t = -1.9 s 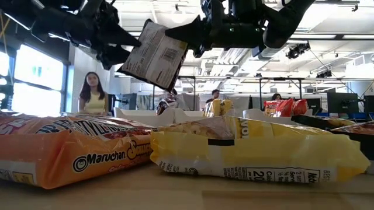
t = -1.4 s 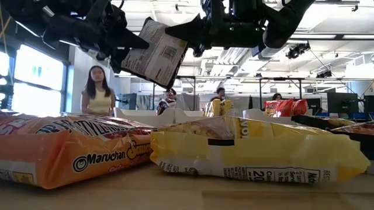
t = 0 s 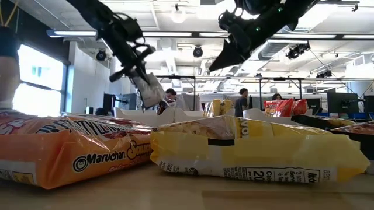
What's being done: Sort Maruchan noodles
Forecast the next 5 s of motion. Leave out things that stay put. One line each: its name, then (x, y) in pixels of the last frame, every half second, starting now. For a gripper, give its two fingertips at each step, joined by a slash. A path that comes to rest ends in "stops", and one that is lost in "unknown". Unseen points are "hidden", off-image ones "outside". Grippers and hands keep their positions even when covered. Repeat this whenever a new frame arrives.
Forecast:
dark ramen packet: (148, 91) (149, 103) (154, 108) (157, 110) (158, 111) (159, 111) (161, 112) (163, 112) stops
white bin of dark packets: (145, 120) (146, 120) (149, 120) (149, 120) (150, 120) (152, 120) (155, 120) (158, 120) (159, 120) stops
white bin of yellow packets: (205, 120) (207, 120) (209, 120) (209, 120) (210, 120) (212, 120) (215, 120) (218, 120) (220, 120) stops
robot's left gripper: (147, 85)/(147, 85) (148, 99)/(149, 99) (160, 102)/(163, 100) (160, 100)/(162, 100) (166, 108)/(167, 107) (166, 92)/(168, 90) (139, 112)/(139, 112) (150, 124)/(151, 124) (161, 116)/(161, 116) (166, 88)/(166, 88) (160, 82)/(160, 82)
robot's right gripper: (210, 70)/(210, 70) (211, 72)/(211, 72) (211, 72)/(211, 72) (211, 71)/(211, 71) (211, 71)/(211, 71) (210, 71)/(210, 71) (209, 68)/(209, 68) (209, 68)/(209, 68) (209, 68)/(209, 68) (199, 55)/(199, 55) (203, 69)/(203, 69)

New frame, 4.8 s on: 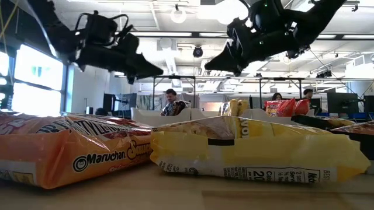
dark ramen packet: (366, 143) (366, 143) (366, 143) (353, 141) (304, 134) hidden hidden hidden hidden hidden hidden
robot's left gripper: (163, 73)/(163, 72) (156, 94)/(156, 94) (145, 108)/(144, 106) (157, 123)/(157, 123) (161, 121)/(161, 121) (163, 120)/(163, 119) (170, 107)/(170, 103) (170, 116)/(170, 109) (175, 119)/(175, 116) (187, 134)/(187, 134) (183, 131)/(183, 131)
robot's right gripper: (204, 66)/(204, 66) (201, 84)/(202, 87) (220, 98)/(218, 103) outside (258, 120)/(258, 120) (272, 124)/(272, 124) (243, 112)/(244, 114) (254, 124)/(259, 131) (236, 113)/(238, 125) (231, 119)/(232, 135) (230, 106)/(227, 116)

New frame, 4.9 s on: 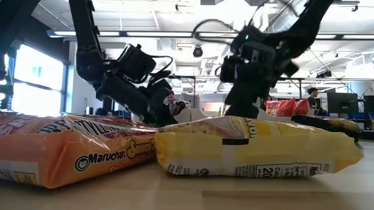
dark ramen packet: hidden hidden hidden (184, 123) (171, 115) (175, 115) (173, 99) (161, 59) (150, 19) (152, 16) (154, 21)
robot's left gripper: (183, 132)/(183, 132) (188, 112)/(188, 112) (191, 107)/(191, 103) (173, 102)/(172, 100) (177, 95)/(178, 93) (181, 94)/(181, 89) (178, 96)/(178, 96) (165, 73)/(165, 73) outside outside outside
robot's right gripper: (227, 104)/(225, 118) (241, 118)/(236, 116) (229, 136)/(227, 133) (201, 115)/(201, 115) (183, 91)/(183, 91) (181, 87)/(181, 87) (189, 83)/(190, 87) (209, 79)/(207, 86) (195, 36)/(186, 51) outside/(161, 9) (169, 12)/(166, 16)

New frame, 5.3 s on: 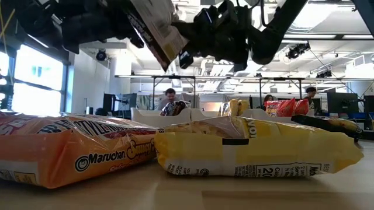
dark ramen packet: (156, 30) (165, 52) (178, 82) (180, 88) (178, 88) (176, 86) (160, 76) (163, 89) (163, 97) (162, 99) (160, 99)
robot's left gripper: (161, 15)/(160, 13) (147, 34)/(144, 30) (145, 53)/(144, 49) (167, 57)/(166, 49) (179, 73)/(177, 70) (173, 77)/(173, 77) (159, 65)/(159, 65) (158, 82)/(159, 82) (158, 94)/(159, 94) (156, 98)/(157, 98) (155, 97)/(155, 97)
robot's right gripper: (170, 25)/(169, 26) (177, 41)/(176, 42) (190, 81)/(190, 81) (188, 85)/(188, 85) (185, 81)/(185, 81) (184, 80)/(184, 80) (213, 60)/(214, 60) (211, 62)/(211, 62) (210, 59)/(210, 59) stops

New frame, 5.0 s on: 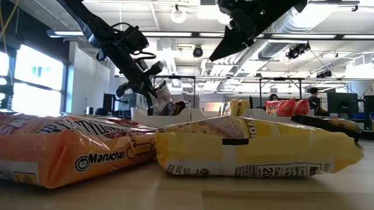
dark ramen packet: (160, 99) (160, 100) (161, 101) (161, 104) (159, 105) (158, 107) (156, 110) stops
robot's left gripper: (155, 97)/(155, 97) (155, 102)/(157, 101) (158, 95)/(159, 94) (160, 100)/(160, 100) (161, 98)/(164, 96) (170, 87)/(171, 86) (170, 99)/(170, 99) (166, 86)/(167, 85) (154, 92)/(160, 92) (156, 99)/(163, 99) (155, 109)/(162, 110)
robot's right gripper: (210, 59)/(210, 59) (210, 59)/(210, 59) (207, 65)/(207, 65) (203, 63)/(203, 63) stops

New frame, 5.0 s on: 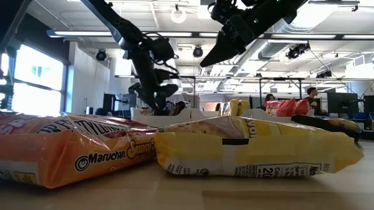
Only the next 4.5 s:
dark ramen packet: (167, 113) (167, 113) (167, 113) (167, 113) (167, 113) (167, 113) (167, 113) (168, 113) (169, 113) (175, 112)
white bin of dark packets: (161, 120) (161, 120) (161, 120) (161, 120) (161, 120) (161, 120) (161, 120) (162, 120) (164, 120) (169, 120)
white bin of red packets: (279, 121) (279, 121) (279, 121) (279, 121) (279, 121) (279, 121) (279, 121) (280, 121) (281, 121) (287, 121)
robot's left gripper: (155, 109)/(162, 110) (156, 109)/(156, 109) (161, 94)/(161, 94) (161, 100)/(161, 100) (167, 98)/(167, 98) (167, 97)/(169, 95) (142, 89)/(143, 89) (143, 119)/(143, 119) (153, 119)/(153, 119) (157, 106)/(157, 106)

